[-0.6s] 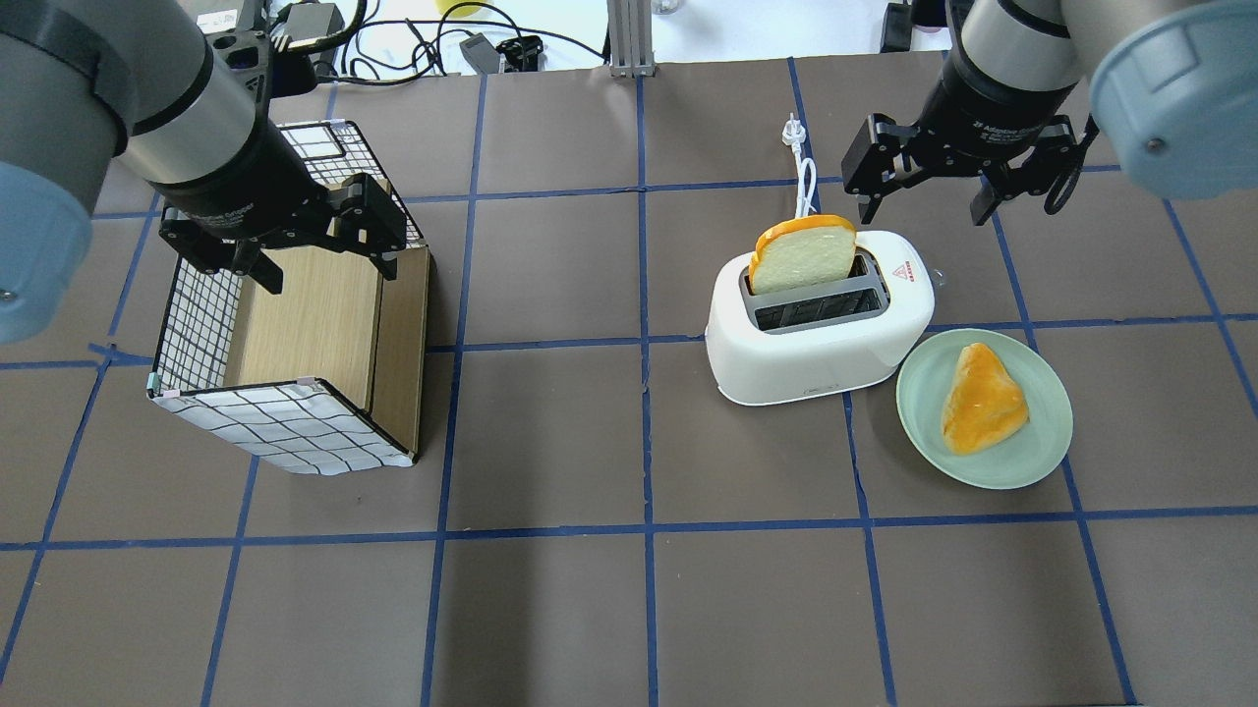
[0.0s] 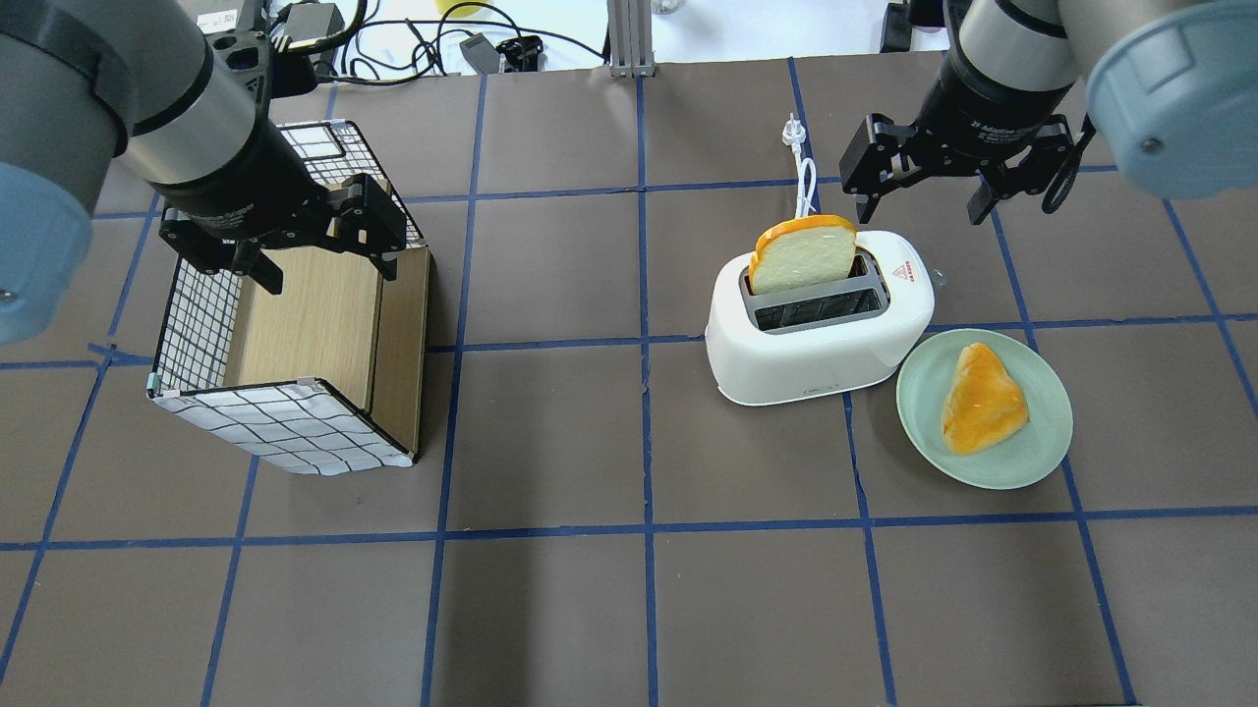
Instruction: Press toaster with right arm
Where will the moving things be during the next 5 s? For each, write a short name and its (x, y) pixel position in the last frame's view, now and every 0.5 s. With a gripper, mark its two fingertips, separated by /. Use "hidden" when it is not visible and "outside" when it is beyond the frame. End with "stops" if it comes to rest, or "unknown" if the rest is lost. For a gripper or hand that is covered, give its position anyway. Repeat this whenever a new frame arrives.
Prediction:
robot's right gripper: (867, 214)/(969, 216) (873, 213)/(976, 214) (880, 213)/(982, 215) (884, 210)/(986, 212) (897, 202)/(980, 202) (974, 212)/(984, 212) (987, 232)/(988, 232) (960, 255)/(960, 255) (943, 276)/(944, 276) stops

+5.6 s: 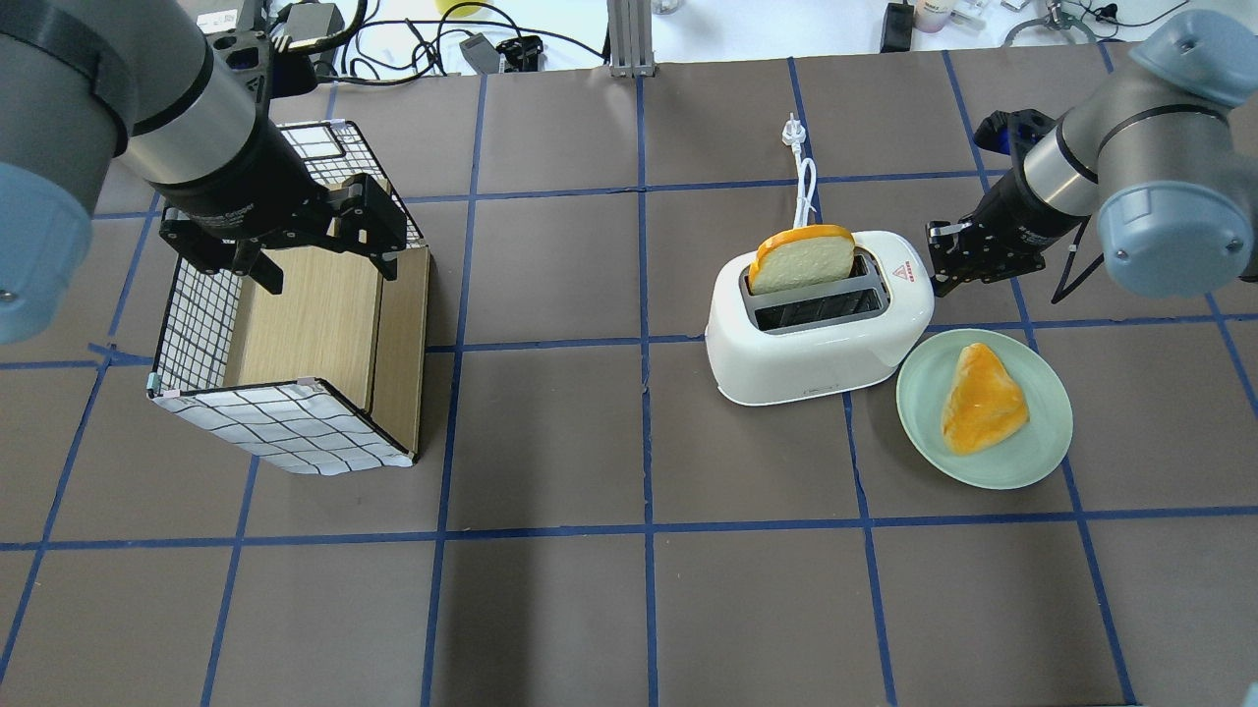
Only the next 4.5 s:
robot's right gripper: (936, 287)/(937, 287) (934, 290)/(934, 290) (932, 291)/(933, 291) (931, 294)/(931, 294) (931, 293)/(931, 293) (933, 265)/(958, 270) (958, 223)/(1041, 235) (986, 178)/(1084, 187) (881, 192)/(979, 198) (842, 203)/(941, 206)

